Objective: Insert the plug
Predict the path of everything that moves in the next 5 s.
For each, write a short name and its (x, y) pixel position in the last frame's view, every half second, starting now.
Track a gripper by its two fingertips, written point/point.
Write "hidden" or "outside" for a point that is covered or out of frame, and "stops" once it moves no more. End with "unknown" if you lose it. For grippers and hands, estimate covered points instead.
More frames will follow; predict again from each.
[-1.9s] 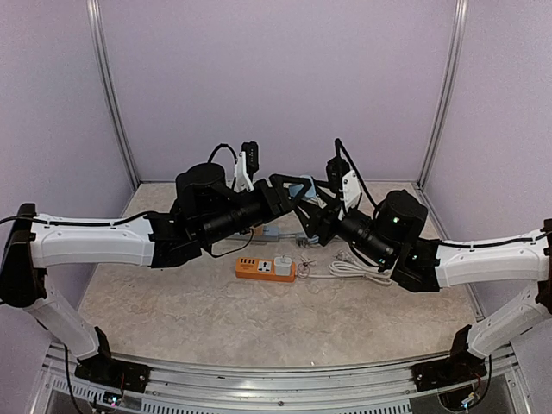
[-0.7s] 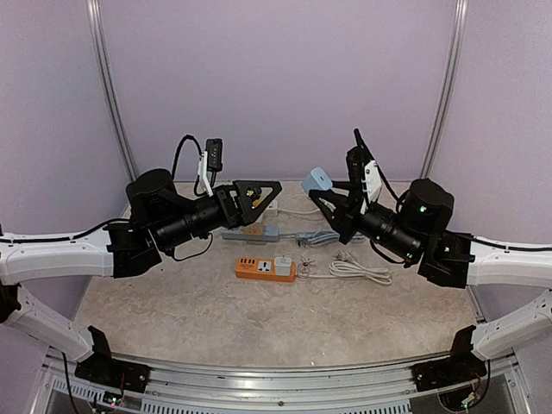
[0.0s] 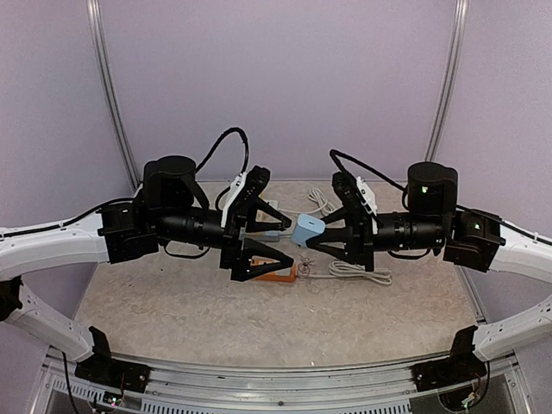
light blue plug adapter: (308, 230) (305, 241) (302, 250) (303, 249) (304, 253) (300, 260) (296, 266) (292, 256) (272, 248) (257, 254) (258, 260)
robot's left gripper: (291, 225)/(292, 263) (295, 242)/(294, 274) (296, 251)/(295, 267) (296, 253)/(295, 262) (297, 258)/(297, 267) (296, 262)/(295, 271) (289, 270)/(289, 279) (268, 232)/(275, 268) (207, 225)/(233, 225) (187, 242)/(212, 230) (185, 239)/(209, 226)
robot's right gripper: (308, 241)/(310, 230) (307, 256)/(306, 244) (303, 262)/(302, 250) (303, 268)/(302, 241) (299, 262)/(299, 234) (299, 262)/(299, 242) (297, 271)/(296, 261) (301, 267)/(301, 257) (270, 251)/(272, 242) (252, 259)/(254, 251) (254, 263)/(256, 255)

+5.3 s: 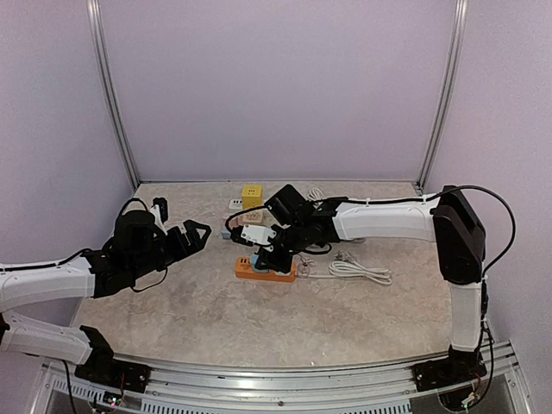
robot's right gripper: (258, 266)/(260, 258) (261, 264)/(263, 256) (260, 266)/(262, 258) (262, 265)/(264, 258) (262, 262)/(264, 256) (274, 267)/(279, 255) (268, 256)/(273, 241) (271, 257)/(273, 251) (268, 258)/(269, 255) (268, 267)/(268, 265) (275, 246)/(283, 229)

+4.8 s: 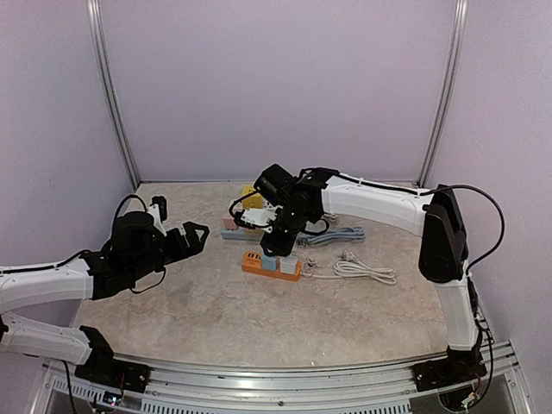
light blue plug adapter: (269, 261) (269, 261) (269, 261) (269, 261) (269, 261) (270, 261) (271, 261) (270, 261) (265, 261) (258, 261) (245, 261)
orange power strip: (271, 267) (271, 267) (271, 267) (271, 267) (271, 267) (272, 267) (273, 267) (272, 267) (267, 267) (260, 267) (247, 267)
white plug adapter: (288, 264) (288, 264) (288, 264) (288, 264) (288, 264) (289, 264) (290, 265) (289, 264) (285, 263) (278, 263) (264, 262)
bundled white power cord: (362, 269) (362, 269) (362, 269) (362, 269) (362, 269) (363, 269) (364, 270) (363, 270) (359, 270) (350, 267) (337, 265)
robot's left gripper: (181, 239)/(207, 229) (198, 242)/(226, 233) (222, 259)/(249, 245) (227, 261)/(251, 243) (240, 261)/(260, 241) (243, 267)/(262, 245) (236, 270)/(254, 247) (187, 252)/(202, 225) (152, 248)/(165, 220) (153, 256)/(167, 229) (151, 256)/(164, 227)
robot's right gripper: (268, 255)/(273, 243) (317, 250)/(329, 233) (330, 270)/(343, 259) (333, 263)/(348, 257) (358, 257)/(375, 256) (359, 260)/(376, 259) (348, 269)/(363, 264) (343, 276)/(354, 267) (337, 276)/(341, 271) (327, 273)/(332, 268) (305, 270)/(309, 264)

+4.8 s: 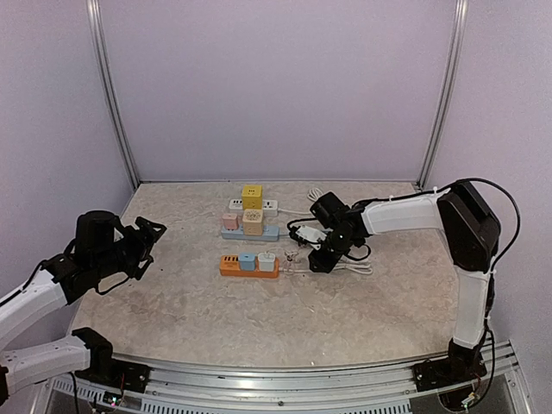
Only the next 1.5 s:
white plug adapter: (267, 262) (260, 262) stops
robot's left gripper: (151, 256)/(164, 227) (150, 259)/(164, 230) (149, 259)/(163, 230) (131, 250)/(151, 224)
robot's right gripper: (311, 270)/(315, 265) (300, 272)/(306, 266) (310, 248)/(321, 235) (348, 219)/(379, 198)

